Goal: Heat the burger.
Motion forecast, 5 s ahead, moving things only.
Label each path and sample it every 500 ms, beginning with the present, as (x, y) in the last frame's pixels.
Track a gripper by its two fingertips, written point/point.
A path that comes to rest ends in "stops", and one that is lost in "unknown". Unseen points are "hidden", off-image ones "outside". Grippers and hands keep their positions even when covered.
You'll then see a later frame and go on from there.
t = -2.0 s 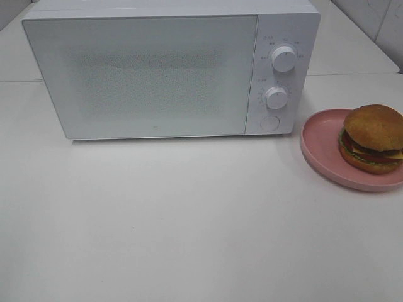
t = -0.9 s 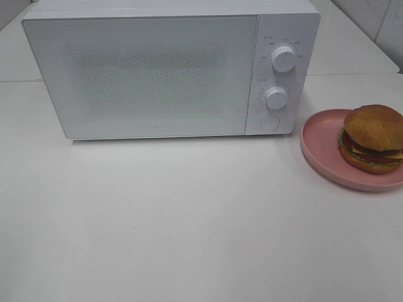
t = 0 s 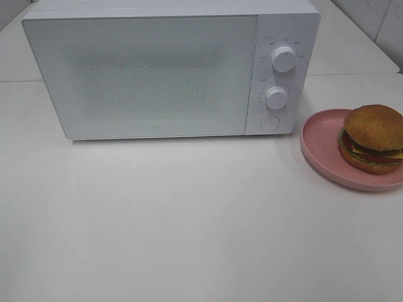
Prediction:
right gripper: outside outside outside outside outside (312, 111)/(312, 104) (283, 120)/(284, 113) (267, 125)/(268, 119) (270, 125)/(272, 122) (271, 124)/(272, 120) (267, 120)/(268, 116)

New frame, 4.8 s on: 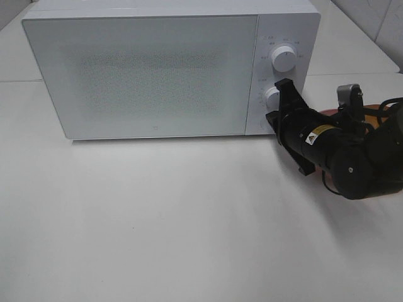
white microwave door: (148, 78) (148, 78) (148, 78) (147, 81) (141, 99) (127, 114) (107, 129) (87, 143) stops
right gripper: (268, 119)/(268, 115) (266, 122)/(267, 118) (265, 124)/(266, 121) (263, 125)/(264, 122) (263, 125)/(264, 122) (255, 129)/(256, 124) (241, 135)/(243, 127) (228, 140)/(229, 131) (249, 154)/(247, 145) (269, 167)/(266, 159) (256, 167)/(280, 167)

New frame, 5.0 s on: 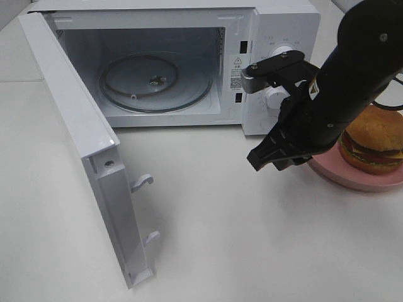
pink plate: (358, 150) (358, 150) (358, 150) (358, 150) (356, 151) (358, 157) (352, 162) (321, 161) (290, 160) (260, 160) (232, 161)
burger: (373, 138) (373, 138) (373, 138) (373, 138) (372, 139) (375, 144) (369, 147) (337, 145) (305, 142) (271, 140) (235, 138)
right gripper: (256, 167)/(280, 167) (273, 177)/(294, 171) (283, 182)/(303, 171) (294, 186)/(312, 171) (307, 185)/(321, 170) (323, 184)/(330, 172) (325, 192)/(330, 180) (310, 197)/(313, 185) (295, 203)/(295, 190) (279, 202)/(279, 189) (264, 197)/(263, 184)

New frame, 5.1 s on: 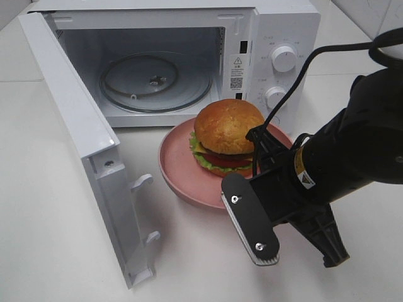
pink plate: (226, 161) (206, 151) (185, 141) (178, 131) (183, 127) (169, 117) (168, 99) (168, 88) stops
burger: (228, 138) (207, 129) (186, 119) (179, 111) (184, 105) (172, 95) (171, 79) (172, 70) stops
right gripper: (261, 196)/(260, 182) (242, 185)/(240, 172) (223, 174)/(221, 162) (217, 162)/(215, 150) (223, 156)/(220, 145) (205, 142)/(203, 131) (198, 124)/(196, 113) (190, 114)/(190, 104) (183, 118)/(187, 107) (175, 126)/(191, 118) (178, 130)/(206, 119)

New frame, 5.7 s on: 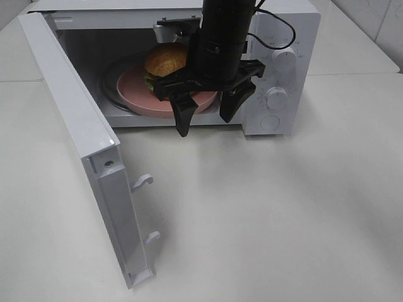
right gripper: (183, 135)/(227, 121) (245, 154)/(289, 130) (334, 146)/(390, 131) outside outside outside outside outside outside outside outside

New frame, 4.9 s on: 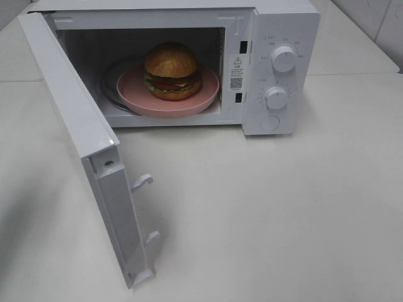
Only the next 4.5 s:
white microwave door: (87, 143) (87, 143) (111, 130) (141, 89) (147, 82) (148, 78) stops
left gripper: outside (18, 109)/(18, 103) (56, 108)/(58, 99) (119, 107)/(121, 98) (179, 103)/(182, 96) (238, 99)/(241, 93) (260, 103)/(263, 96) (203, 129)/(212, 121) (146, 156)/(161, 146) (88, 168)/(113, 152)

